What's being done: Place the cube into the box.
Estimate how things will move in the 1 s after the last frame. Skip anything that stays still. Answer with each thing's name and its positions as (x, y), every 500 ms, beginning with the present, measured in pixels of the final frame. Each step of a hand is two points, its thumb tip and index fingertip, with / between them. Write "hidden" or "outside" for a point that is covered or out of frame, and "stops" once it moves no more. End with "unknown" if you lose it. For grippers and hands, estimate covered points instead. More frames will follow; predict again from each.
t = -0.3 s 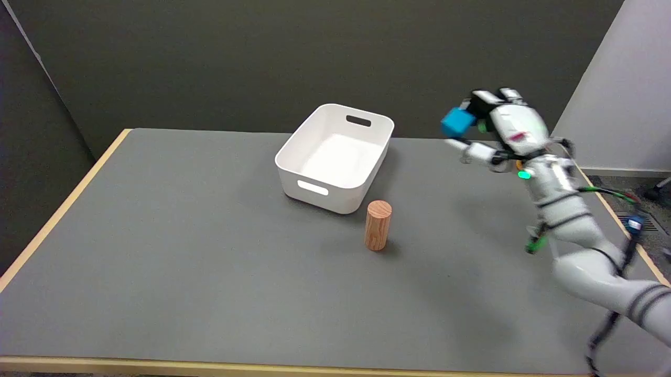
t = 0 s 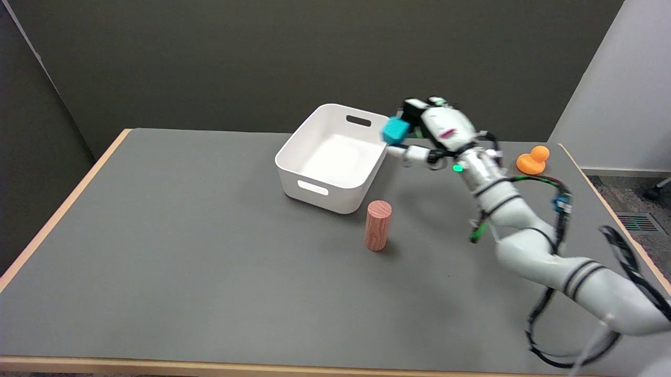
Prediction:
blue cube: (395, 131) (332, 132) (312, 183)
white robot hand: (388, 150)/(398, 114) (329, 150)/(339, 118) (312, 149)/(315, 101)

